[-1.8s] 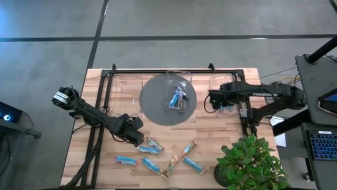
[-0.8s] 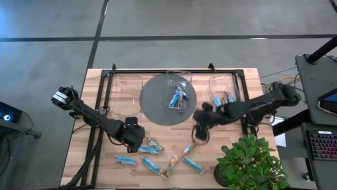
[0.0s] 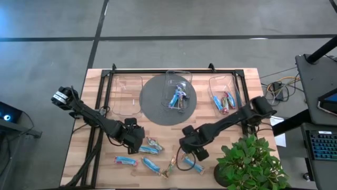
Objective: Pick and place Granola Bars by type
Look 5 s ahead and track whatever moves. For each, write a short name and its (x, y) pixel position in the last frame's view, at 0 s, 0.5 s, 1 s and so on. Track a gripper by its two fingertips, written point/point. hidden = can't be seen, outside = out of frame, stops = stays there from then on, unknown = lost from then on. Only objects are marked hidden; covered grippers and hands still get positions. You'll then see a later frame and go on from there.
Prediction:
blue granola bar with gold ends: (187, 150) (187, 150) (180, 138) (173, 127) (165, 116) (164, 116) (162, 114) (152, 107) (137, 96) (130, 92) (131, 94)
robot's left gripper: (140, 135)/(140, 141) (140, 135)/(140, 141) (148, 126)/(150, 133) (151, 114)/(154, 116) (155, 114)/(158, 116) (159, 116)/(162, 118) (160, 116)/(161, 116) (152, 108)/(153, 109) (126, 91)/(128, 92) (127, 89)/(130, 93) (130, 99)/(134, 104)
robot's right gripper: (192, 150)/(189, 144) (192, 150)/(190, 146) (177, 136)/(177, 135) (170, 121)/(170, 119) (167, 119)/(167, 117) (166, 118)/(166, 117) (166, 118)/(166, 116) (171, 115)/(173, 110) (171, 116)/(175, 105) (171, 116)/(176, 105) (175, 124)/(178, 112)

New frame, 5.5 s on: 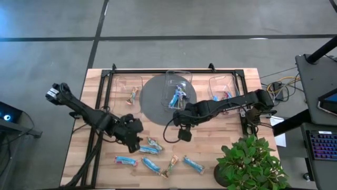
blue granola bar with pale ends: (148, 150) (148, 150) (148, 150) (149, 149) (142, 129) (138, 118) (134, 107) (132, 102) stops
robot's left gripper: (142, 133)/(143, 139) (145, 145)/(145, 152) (145, 146)/(145, 153) (145, 149)/(145, 152) (139, 131)/(140, 132) (125, 103)/(127, 103) (129, 103)/(133, 103) (144, 120)/(146, 124) (147, 128)/(148, 132) (139, 127)/(141, 133) (137, 126)/(138, 132)
robot's right gripper: (180, 131)/(183, 120) (180, 132)/(183, 120) (183, 133)/(185, 121) (184, 133)/(186, 122) (183, 133)/(185, 122) (179, 133)/(181, 122) (179, 133)/(181, 122) (180, 135)/(182, 124) (189, 145)/(190, 133) (191, 157)/(195, 147) (190, 164)/(193, 154)

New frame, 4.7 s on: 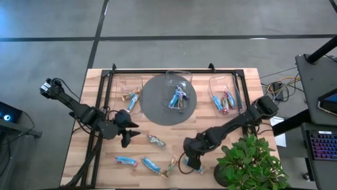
robot's right gripper: (191, 162)/(194, 152) (190, 163)/(193, 154) (175, 149)/(178, 139) (169, 147)/(171, 138) (164, 150)/(164, 140) (161, 146)/(162, 138) (160, 138)/(161, 137) (165, 143)/(166, 139) (164, 145)/(166, 135) (161, 147)/(162, 137) (161, 143)/(163, 136)

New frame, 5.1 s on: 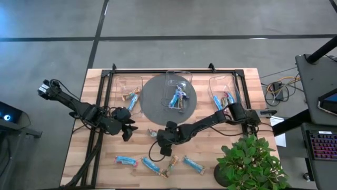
blue granola bar with green ends: (156, 136) (156, 134) (150, 131) (153, 127) (156, 126) (161, 127) (161, 129) (161, 130) (161, 130) (161, 130) (163, 126)
robot's left gripper: (135, 123)/(138, 128) (135, 123)/(138, 128) (138, 127)/(140, 132) (139, 119)/(140, 125) (146, 122)/(145, 129) (149, 121)/(149, 128) (152, 124)/(152, 131) (159, 128)/(158, 135) (160, 128)/(160, 135) (160, 128)/(160, 133) (161, 128)/(161, 131)
robot's right gripper: (162, 142)/(163, 136) (161, 138)/(162, 134) (155, 134)/(156, 133) (159, 129)/(159, 128) (165, 128)/(165, 127) (169, 130)/(169, 129) (169, 131)/(169, 130) (169, 132)/(169, 131) (169, 132)/(169, 131) (169, 132)/(169, 131) (173, 129)/(173, 124)

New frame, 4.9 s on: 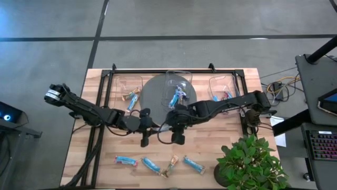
blue granola bar with green ends: (162, 129) (168, 117) (185, 106) (209, 105) hidden (215, 97) (203, 103) (190, 106) (187, 108) (188, 109) (189, 106)
robot's left gripper: (161, 128)/(161, 132) (165, 117)/(166, 119) (182, 109)/(183, 110) (208, 106)/(209, 108) (218, 95)/(219, 98) (214, 98)/(215, 101) (200, 103)/(200, 106) (187, 105)/(187, 108) (187, 106)/(186, 109) (187, 107)/(186, 110) (186, 102)/(186, 106)
robot's right gripper: (170, 129)/(171, 126) (184, 108)/(190, 103) (188, 98)/(195, 94) (191, 86)/(197, 83) (190, 88)/(196, 84) (194, 91)/(200, 86) (210, 104)/(216, 98) (199, 110)/(202, 102) (192, 114)/(195, 106) (193, 113)/(195, 108) (193, 110)/(194, 109)

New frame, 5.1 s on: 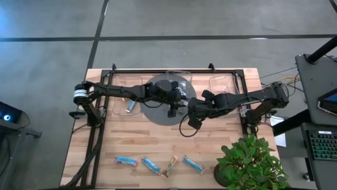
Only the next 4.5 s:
blue granola bar with green ends: (189, 106) hidden hidden (228, 105) stops
robot's left gripper: (186, 98)/(186, 104) (169, 93)/(171, 98) (156, 99)/(158, 103) (152, 92)/(154, 96) (151, 99)/(152, 103) (132, 126)/(134, 130) (119, 153)/(119, 158) (118, 157)/(118, 163) (120, 162)/(119, 168) (120, 160)/(121, 166)
robot's right gripper: (193, 110)/(194, 109) (212, 100)/(213, 99) (224, 98)/(226, 98) (219, 93)/(223, 92) (184, 107)/(187, 103) (185, 118)/(187, 114) stops

